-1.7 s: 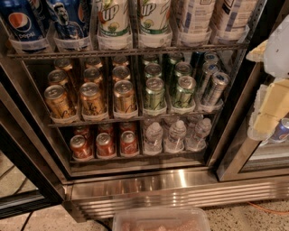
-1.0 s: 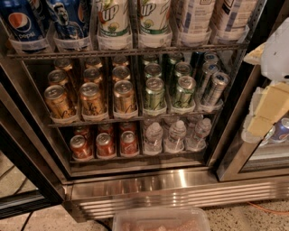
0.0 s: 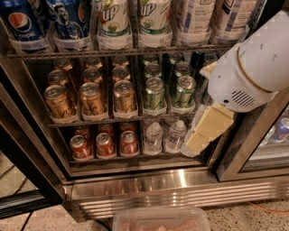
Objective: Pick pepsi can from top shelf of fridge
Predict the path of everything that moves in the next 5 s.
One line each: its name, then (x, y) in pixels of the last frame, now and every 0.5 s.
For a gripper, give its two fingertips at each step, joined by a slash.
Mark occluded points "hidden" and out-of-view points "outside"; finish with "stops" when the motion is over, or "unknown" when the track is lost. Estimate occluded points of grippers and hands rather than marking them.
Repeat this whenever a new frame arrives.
robot gripper with yellow fingers: (186, 153)/(201, 71) (155, 151)/(177, 66) (102, 142)/(134, 51) (48, 135)/(86, 35) (29, 136)/(70, 26) (17, 137)/(62, 19) (0, 139)/(46, 14) (0, 139)/(46, 14) (0, 139)/(46, 14) (3, 131)/(56, 11) (5, 118)/(66, 4)

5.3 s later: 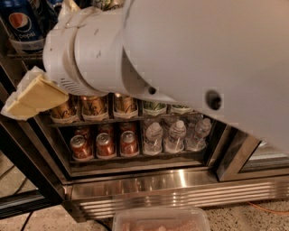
robot gripper with yellow fingers: (4, 114)/(68, 0) (7, 109)/(73, 0) (10, 104)/(79, 0) (12, 101)/(83, 0) (12, 101)/(83, 0) (28, 89)/(107, 0) (32, 84)/(115, 0) (47, 81)/(133, 5) (67, 83)/(158, 22) (58, 75)/(154, 25) (51, 73)/(149, 26)

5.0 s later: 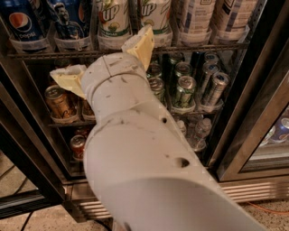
robot gripper with yellow fingers: (51, 73)/(149, 26) (51, 63)/(147, 31) (51, 58)/(144, 30) (49, 57)/(140, 29) (43, 59)/(132, 29) (22, 67)/(110, 29) (0, 71)/(93, 34) (0, 71)/(85, 38) (0, 70)/(82, 37) (0, 70)/(79, 33) (0, 63)/(65, 25)

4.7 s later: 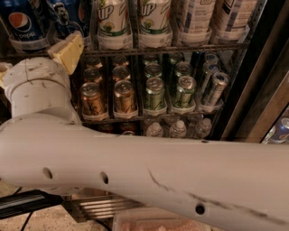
robot gripper with yellow fingers: (0, 69)/(79, 32) (0, 60)/(58, 21) (0, 54)/(42, 15) (0, 51)/(31, 11) (0, 47)/(26, 7) (0, 47)/(29, 11) (0, 46)/(32, 12) (0, 43)/(36, 10) (0, 37)/(39, 7) (0, 31)/(40, 4) (0, 26)/(43, 1)

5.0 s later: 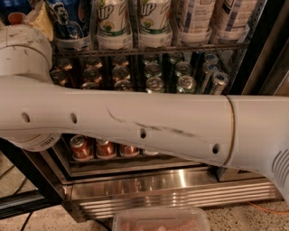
blue Pepsi can: (20, 21) (20, 21) (20, 21) (19, 21) (19, 21) (19, 21) (17, 15) (16, 9) hidden hidden hidden
blue Pepsi can with portrait: (69, 19) (70, 19) (70, 19) (70, 19) (70, 19) (70, 19) (70, 19) (71, 19) (75, 18) stops
robot gripper with yellow fingers: (0, 26)/(43, 1) (0, 19)/(45, 2) (0, 14)/(43, 2) (0, 10)/(41, 3) (0, 8)/(39, 3) (0, 8)/(38, 3) (0, 4)/(38, 1) (0, 0)/(39, 0) (0, 0)/(45, 0) (0, 0)/(49, 0) (3, 3)/(54, 0)

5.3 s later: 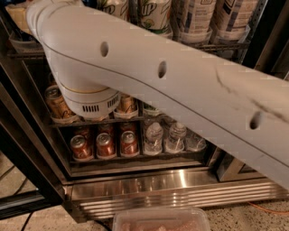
blue Pepsi can: hidden hidden (47, 10) (26, 25) (28, 35) (41, 44) (54, 52) (89, 77) (116, 77) (138, 66) (151, 53)
second blue Pepsi can: (28, 17) (22, 22) (22, 22) hidden hidden hidden (22, 22) stops
robot gripper with yellow fingers: (6, 6)/(59, 0) (17, 9)/(69, 0) (19, 13)/(70, 0) (5, 38)/(51, 17) (6, 50)/(53, 28) (16, 56)/(67, 36) (26, 61)/(81, 44) (58, 85)/(114, 67) (86, 84)/(128, 70) (112, 71)/(131, 62) (128, 55)/(138, 51)

